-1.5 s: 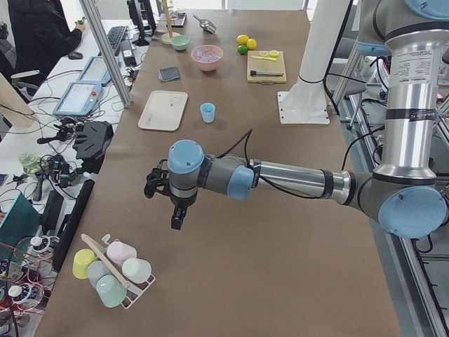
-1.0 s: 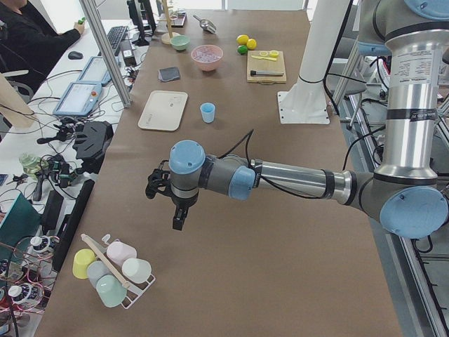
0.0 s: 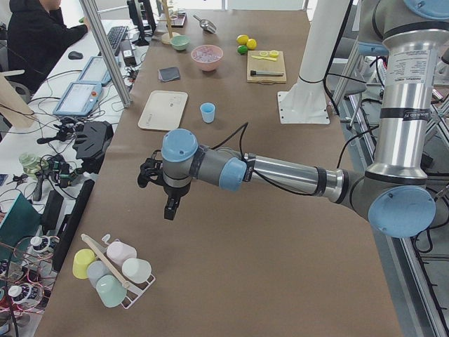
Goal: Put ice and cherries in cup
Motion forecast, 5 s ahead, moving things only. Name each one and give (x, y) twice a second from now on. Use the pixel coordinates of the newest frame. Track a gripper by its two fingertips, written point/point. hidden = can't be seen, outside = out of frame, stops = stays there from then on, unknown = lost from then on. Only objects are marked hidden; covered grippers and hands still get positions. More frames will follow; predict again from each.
robot's left gripper: (171, 216)/(179, 193) (168, 214)/(177, 191) (165, 212)/(174, 190) (165, 211)/(175, 189) (165, 213)/(175, 191) (160, 213)/(170, 192) (155, 214)/(165, 192) stops
robot's right gripper: (204, 2)/outside (205, 13)/(203, 9) (210, 31)/(207, 28) (209, 47)/(205, 43) (209, 57)/(205, 52) (211, 61)/(207, 56) (211, 63)/(207, 57) (210, 62)/(208, 59) (210, 62)/(208, 59) (211, 60)/(209, 59) (210, 57)/(208, 56)

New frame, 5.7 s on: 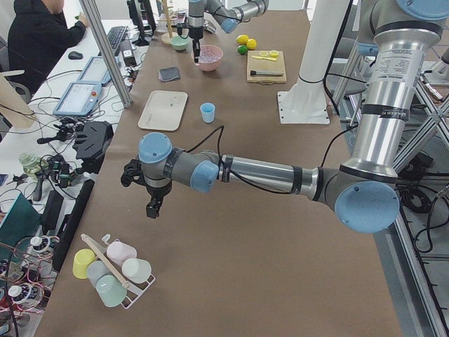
clear ice cube: (196, 63) (200, 80) (204, 96) (206, 108) hidden hidden hidden hidden hidden hidden hidden
robot's right gripper: (196, 63)/(195, 62) (194, 88)/(194, 86) (199, 104)/(199, 102) (205, 109)/(204, 106) (193, 92)/(193, 84) (187, 61)/(186, 53) (195, 53)/(192, 42) (200, 56)/(196, 44) (202, 57)/(198, 47) (201, 57)/(198, 49) (201, 58)/(198, 50)

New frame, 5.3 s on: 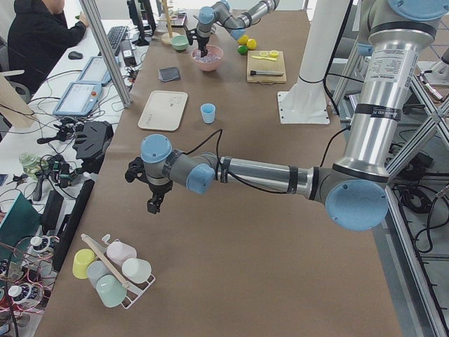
clear ice cube: (203, 56) (202, 55) (201, 54) (201, 57) (202, 73) (203, 85) (204, 94) (205, 103) hidden hidden hidden
robot's right gripper: (201, 58)/(199, 51) (201, 57)/(200, 54) (200, 57)/(199, 54) (199, 55)/(198, 53) (201, 71)/(201, 69) (205, 96)/(205, 93) (207, 104)/(207, 101) (204, 106)/(204, 102) (201, 92)/(201, 83) (204, 59)/(199, 50) (208, 53)/(202, 44)

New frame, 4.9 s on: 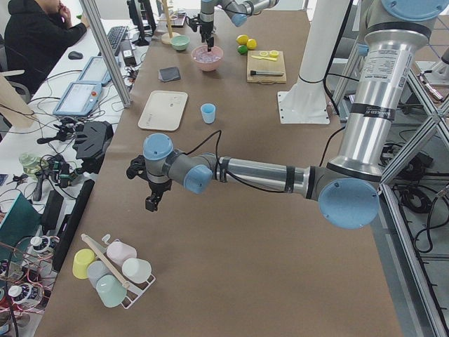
clear ice cube: (208, 59) (208, 59) (208, 59) (208, 59) (208, 59) (208, 59) (207, 59) (206, 57) (204, 55) (199, 63) (201, 82)
robot's right gripper: (208, 53)/(202, 44) (207, 57)/(201, 49) (205, 60)/(199, 52) (206, 60)/(199, 53) (207, 62)/(201, 55) (207, 64)/(202, 57) (206, 63)/(204, 60) (205, 61)/(203, 58) (204, 55)/(203, 53) (197, 64)/(196, 61) (196, 87)/(195, 84)

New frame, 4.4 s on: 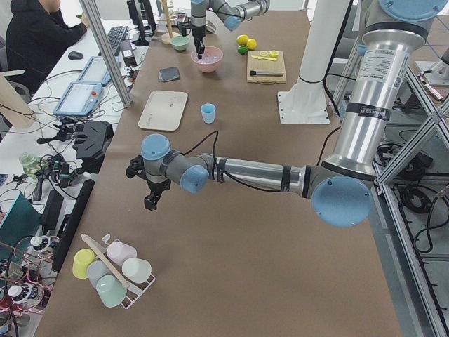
clear ice cube: (199, 58) (200, 76) (203, 94) (208, 100) (206, 106) hidden hidden hidden hidden hidden hidden
dark red cherries: hidden hidden hidden hidden hidden hidden hidden (187, 176) (187, 176) (186, 163) (185, 138)
robot's left gripper: (154, 208)/(166, 190) (153, 206)/(166, 188) (150, 200)/(163, 183) (147, 203)/(161, 187) (148, 202)/(162, 186) (149, 193)/(163, 177) (169, 169)/(180, 154) (181, 178)/(191, 164) (184, 184)/(192, 172) (187, 178)/(189, 175) (184, 145)/(185, 143)
robot's right gripper: (199, 59)/(198, 57) (194, 80)/(194, 77) (203, 97)/(202, 94) (208, 104)/(207, 101) (205, 108)/(204, 104) (205, 106)/(202, 96) (195, 66)/(192, 58) (200, 32)/(195, 26) (209, 20)/(203, 15) (215, 16)/(208, 11) (220, 14)/(213, 9)

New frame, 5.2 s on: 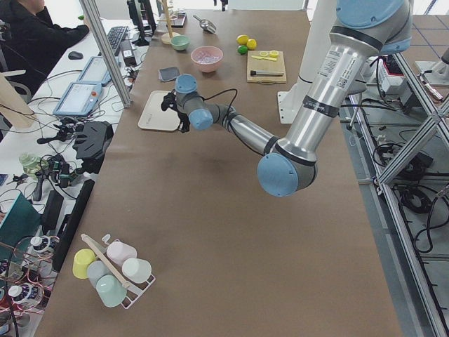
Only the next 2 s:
dark red cherries: (184, 130) (195, 112) (202, 101) hidden hidden
robot's left gripper: (186, 129)/(187, 127) (198, 103)/(199, 101) (205, 102)/(206, 100) (206, 108)/(210, 98) (181, 125)/(186, 109)

